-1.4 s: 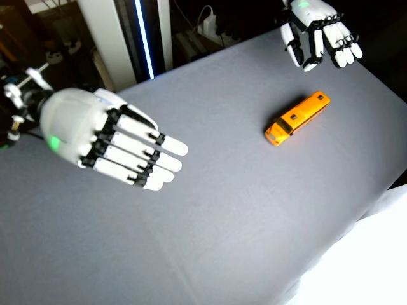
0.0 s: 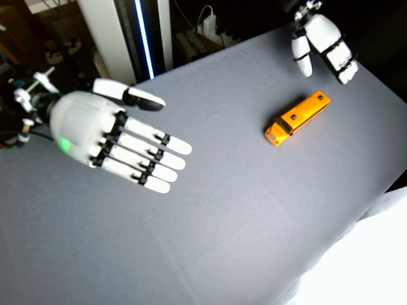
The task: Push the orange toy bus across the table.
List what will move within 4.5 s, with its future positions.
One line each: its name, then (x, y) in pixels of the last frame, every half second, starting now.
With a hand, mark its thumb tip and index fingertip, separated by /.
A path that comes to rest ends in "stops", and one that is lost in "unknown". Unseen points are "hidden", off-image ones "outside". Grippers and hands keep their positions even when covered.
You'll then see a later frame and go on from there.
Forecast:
orange toy bus: (298, 118) (298, 118) (291, 123) (269, 138) (235, 164) (198, 192) (161, 220) (131, 244) (106, 263) (88, 277)
left robot hand: (163, 105)/(189, 150) (164, 105)/(191, 150) (164, 106)/(191, 150) (165, 107)/(192, 150) (164, 104)/(191, 146) (156, 89)/(184, 127) (152, 80)/(179, 114) (150, 76)/(177, 107) stops
right robot hand: (308, 75)/(344, 82) (297, 85)/(334, 96) (286, 92)/(324, 105) (266, 97)/(303, 115) (260, 94)/(296, 114) (275, 58)/(330, 65) (282, 44)/(343, 46) (281, 46)/(341, 51) (282, 46)/(340, 53) (285, 44)/(343, 49)

